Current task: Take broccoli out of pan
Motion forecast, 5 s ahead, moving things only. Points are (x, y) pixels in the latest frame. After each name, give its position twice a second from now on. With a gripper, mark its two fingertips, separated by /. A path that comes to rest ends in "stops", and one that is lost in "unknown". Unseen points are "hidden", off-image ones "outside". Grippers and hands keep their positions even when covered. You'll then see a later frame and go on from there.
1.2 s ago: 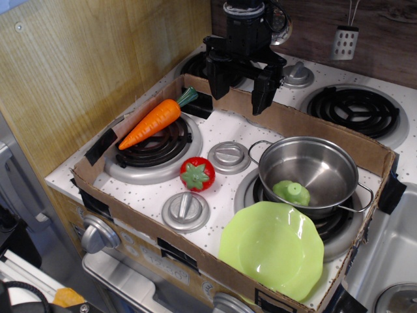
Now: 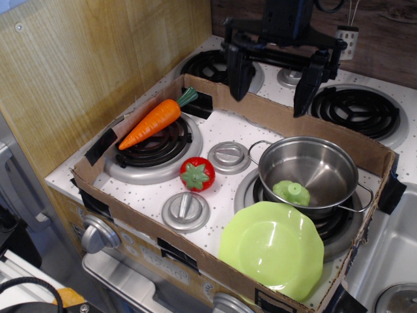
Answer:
green toy broccoli: (291, 195) (291, 195) (291, 195) (291, 195) (289, 193) (284, 186) (266, 158) (248, 131) (232, 110) (222, 105) (227, 115)
black robot gripper: (238, 100)/(298, 117) (250, 127)/(308, 147) (262, 154)/(319, 177) (268, 175)/(323, 202) (266, 180)/(304, 199) (263, 178)/(287, 189) (249, 148)/(267, 158) (234, 118)/(248, 127) (222, 96)/(232, 103) (217, 88)/(226, 95) (220, 89)/(232, 99)

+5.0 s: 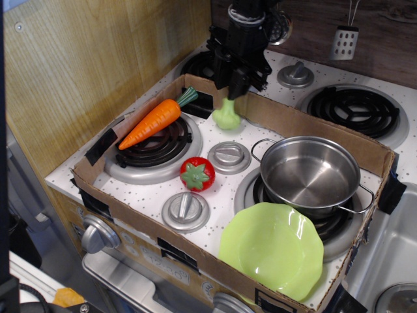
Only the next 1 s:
green toy broccoli: (227, 115) (220, 132) (220, 132)
black robot gripper: (220, 89)/(232, 99) (217, 63)/(248, 94) (210, 57)/(240, 91)

